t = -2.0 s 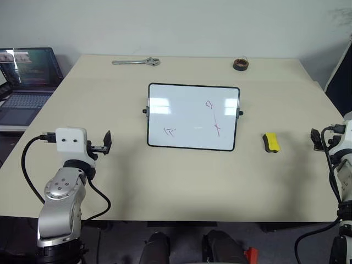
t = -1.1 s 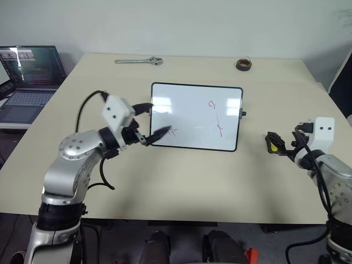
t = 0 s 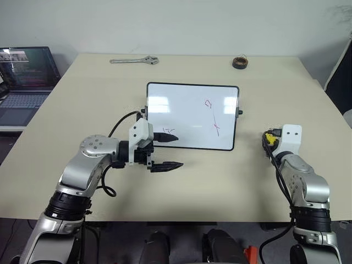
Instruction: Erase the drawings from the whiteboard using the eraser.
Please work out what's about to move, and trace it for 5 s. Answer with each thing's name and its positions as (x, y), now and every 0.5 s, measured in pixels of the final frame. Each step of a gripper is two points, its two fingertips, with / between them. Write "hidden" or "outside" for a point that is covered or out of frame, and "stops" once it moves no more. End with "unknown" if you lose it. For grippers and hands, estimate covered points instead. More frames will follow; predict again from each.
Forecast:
yellow and black eraser: (271, 142) (268, 134) (238, 114) (207, 101) (210, 109) (212, 117) (221, 112) (233, 138) (238, 143) (221, 105) (220, 133)
left gripper: (183, 164)/(179, 139) (179, 157)/(169, 134) (178, 147)/(166, 126) (179, 142)/(166, 121) (178, 145)/(165, 125) (177, 148)/(164, 128) (173, 149)/(161, 129) (166, 150)/(152, 131) (163, 153)/(147, 133) (167, 156)/(153, 135) (167, 155)/(153, 134)
right gripper: (263, 138)/(277, 137) (261, 129)/(274, 129) (231, 111)/(244, 109) (200, 102)/(212, 96) (203, 110)/(215, 104) (206, 118)/(217, 112) (212, 110)/(225, 107) (222, 135)/(237, 133) (226, 140)/(242, 138) (213, 105)/(226, 101) (215, 136)/(224, 128)

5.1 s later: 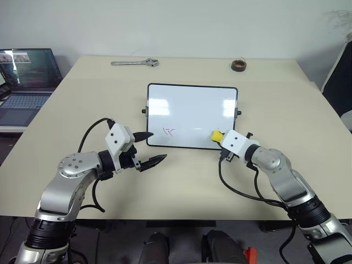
yellow and black eraser: (220, 139) (222, 144) (228, 140) (221, 145) (207, 149) (197, 147) (181, 139) (169, 132) (174, 128) (181, 124) (179, 128)
left gripper: (167, 155)/(153, 134) (167, 156)/(154, 135) (166, 158)/(153, 137) (146, 154)/(129, 138) (130, 150)/(109, 138) (129, 149)/(108, 136) (133, 150)/(113, 136) (137, 151)/(118, 136) (139, 150)/(121, 136) (140, 151)/(122, 137) (144, 152)/(126, 136)
right gripper: (216, 142)/(224, 133) (218, 147)/(226, 138) (223, 144)/(232, 134) (214, 149)/(224, 140) (195, 153)/(209, 145) (186, 151)/(198, 142) (175, 143)/(181, 134) (167, 137)/(168, 127) (170, 133)/(172, 123) (177, 128)/(180, 118) (174, 132)/(179, 122)

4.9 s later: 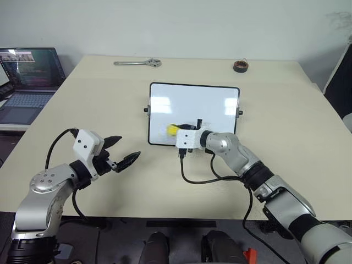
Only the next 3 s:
yellow and black eraser: (177, 131) (188, 115) (255, 126) (266, 144) (266, 143) (268, 144) (273, 146)
left gripper: (141, 152)/(122, 137) (156, 152)/(140, 134) (199, 155)/(190, 131) (226, 161)/(223, 135) (229, 167)/(226, 140) (201, 160)/(190, 140) (152, 139)/(128, 131)
right gripper: (172, 135)/(175, 125) (180, 118)/(191, 110) (247, 122)/(261, 123) (259, 138)/(273, 138) (259, 137)/(276, 137) (259, 138)/(284, 141) (261, 144)/(288, 143)

